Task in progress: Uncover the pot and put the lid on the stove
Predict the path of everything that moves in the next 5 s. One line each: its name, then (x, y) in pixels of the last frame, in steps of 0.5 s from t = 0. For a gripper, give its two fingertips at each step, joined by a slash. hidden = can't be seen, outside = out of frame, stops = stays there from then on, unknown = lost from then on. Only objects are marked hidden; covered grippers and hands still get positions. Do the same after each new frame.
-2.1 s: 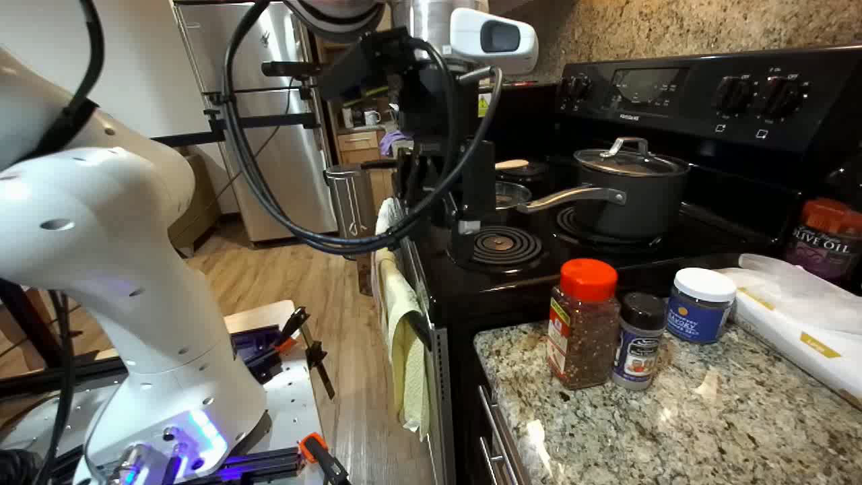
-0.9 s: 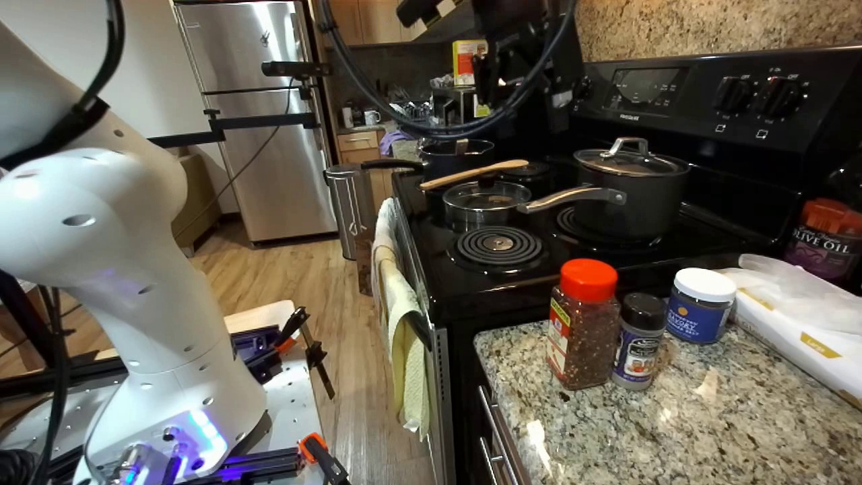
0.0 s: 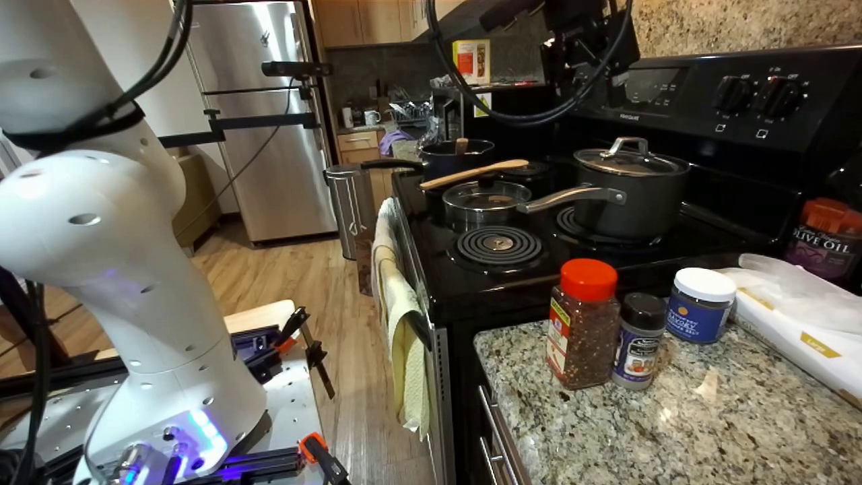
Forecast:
glass pot lid with metal handle: (630, 160) (630, 160) (630, 160) (630, 160) (630, 160) (630, 160) (630, 160) (634, 161) (644, 163) (641, 149) (603, 107)
gripper: (617, 106)/(574, 111) (595, 99)/(558, 104) (595, 96)/(565, 99) (615, 126)/(586, 126) (635, 132)/(605, 131) (653, 138)/(622, 138) (648, 148)/(618, 148) (642, 151)/(625, 151) (652, 153)/(646, 151) (649, 140)/(644, 138) (613, 85)/(607, 85)

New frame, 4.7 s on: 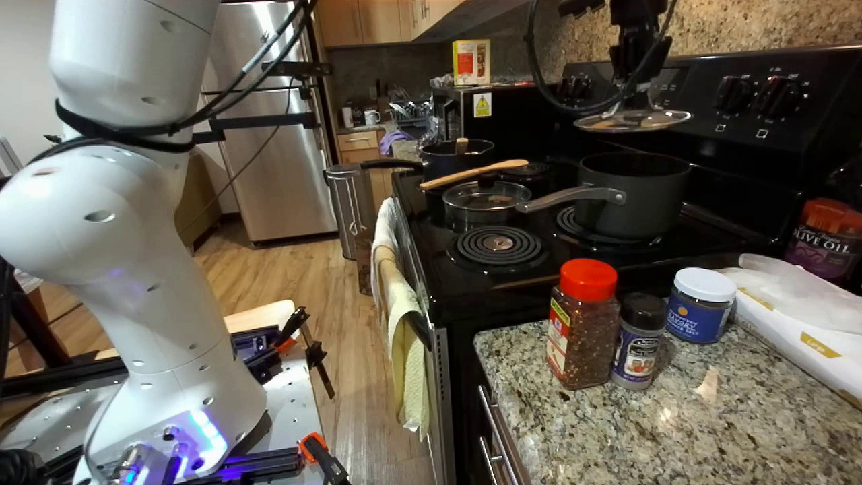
glass pot lid with metal handle: (633, 119) (576, 101) (509, 139) (498, 148) (487, 170) (475, 206) (489, 224) (494, 233) (496, 238) stops
gripper: (639, 108)/(633, 107) (582, 89)/(577, 89) (516, 128)/(512, 127) (498, 137)/(495, 137) (497, 157)/(494, 156) (482, 199)/(480, 196) (493, 215)/(492, 211) (498, 224)/(497, 219) (499, 229)/(498, 225) (502, 231)/(498, 224) (504, 223)/(494, 207)

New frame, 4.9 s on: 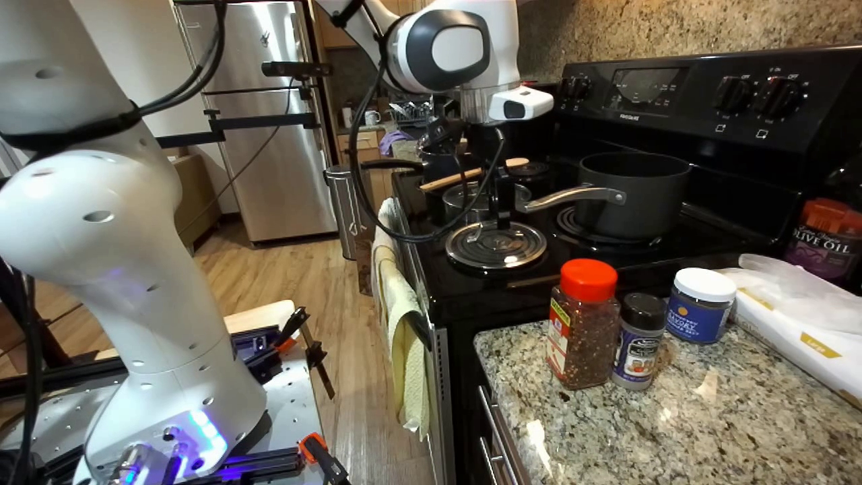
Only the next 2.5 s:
gripper: (503, 228)/(495, 214) (494, 195)/(484, 179) (450, 156)/(444, 146) (427, 137)/(421, 131) stops

